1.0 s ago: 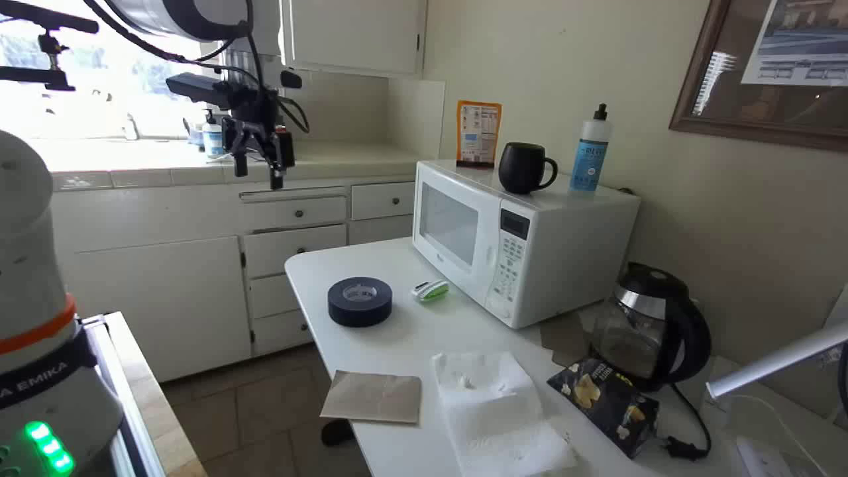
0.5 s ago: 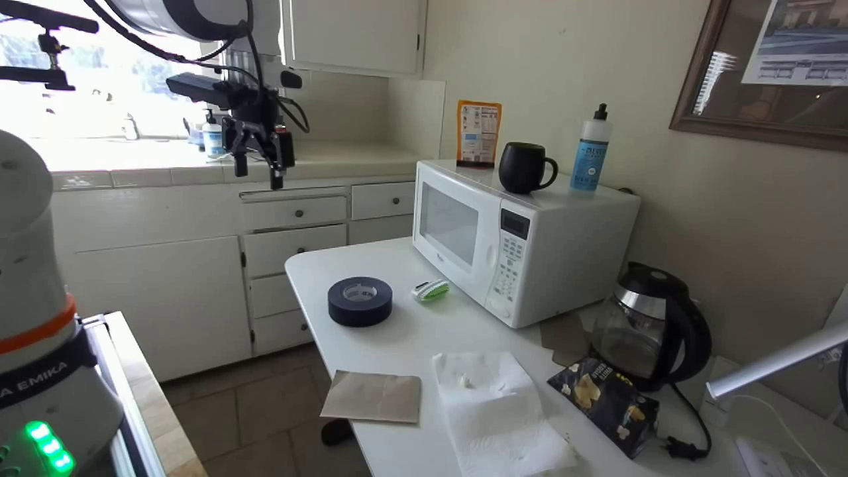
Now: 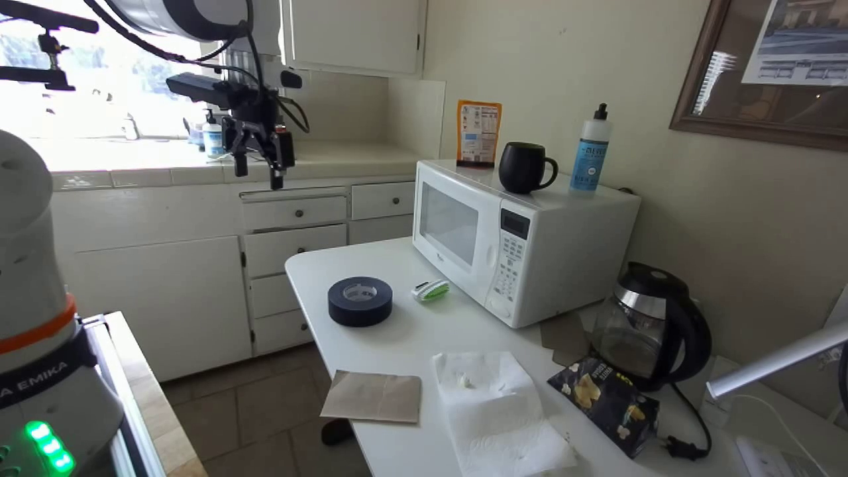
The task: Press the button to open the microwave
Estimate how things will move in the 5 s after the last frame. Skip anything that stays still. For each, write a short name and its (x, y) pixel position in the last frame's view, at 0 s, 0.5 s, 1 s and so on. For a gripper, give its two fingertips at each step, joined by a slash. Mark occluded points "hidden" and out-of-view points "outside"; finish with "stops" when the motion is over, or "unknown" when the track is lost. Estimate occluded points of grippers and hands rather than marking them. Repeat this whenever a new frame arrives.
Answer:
gripper: (278, 188)/(244, 177) (347, 183)/(319, 173) (414, 226)/(389, 214) (415, 258)/(392, 242) (416, 265)/(393, 248) (417, 265)/(394, 247) (440, 272)/(418, 252) (452, 310)/(441, 299) (440, 319)/(440, 319) (461, 313)/(461, 313) (479, 311)/(479, 311)

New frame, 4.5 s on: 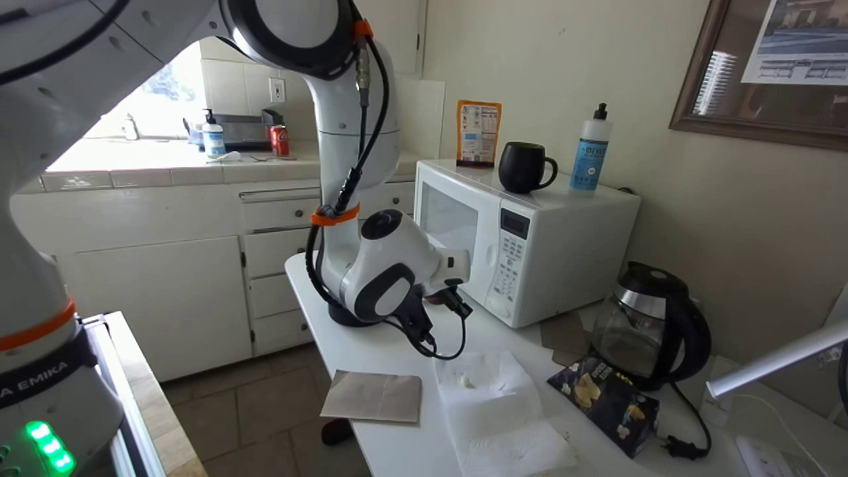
gripper: (463, 313)/(463, 313) (480, 310)/(479, 310) (487, 308)/(487, 308) (494, 309)/(494, 309) (495, 302)/(495, 302) (494, 307)/(494, 307) (494, 307)/(494, 307) (497, 307)/(497, 307) (498, 310)/(498, 310) (495, 317)/(495, 316) (465, 314)/(464, 313)

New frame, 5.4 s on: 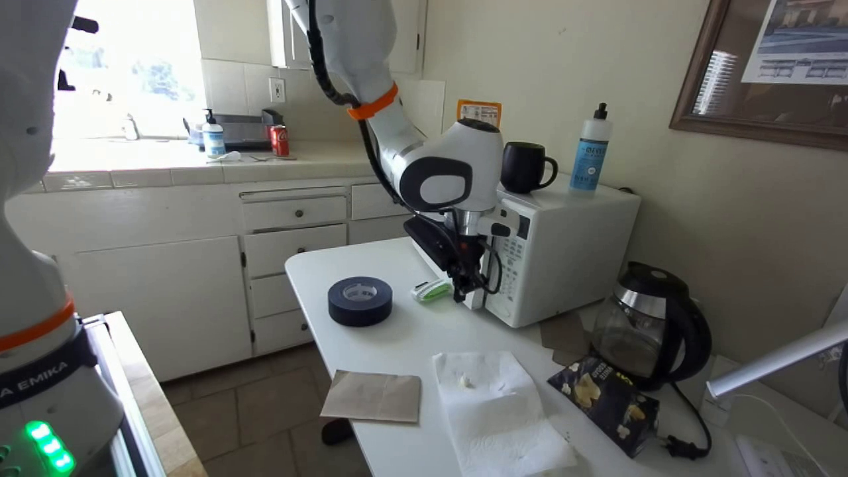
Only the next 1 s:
gripper: (459, 301)/(459, 301) (467, 269)/(466, 268) (492, 246)/(470, 232)

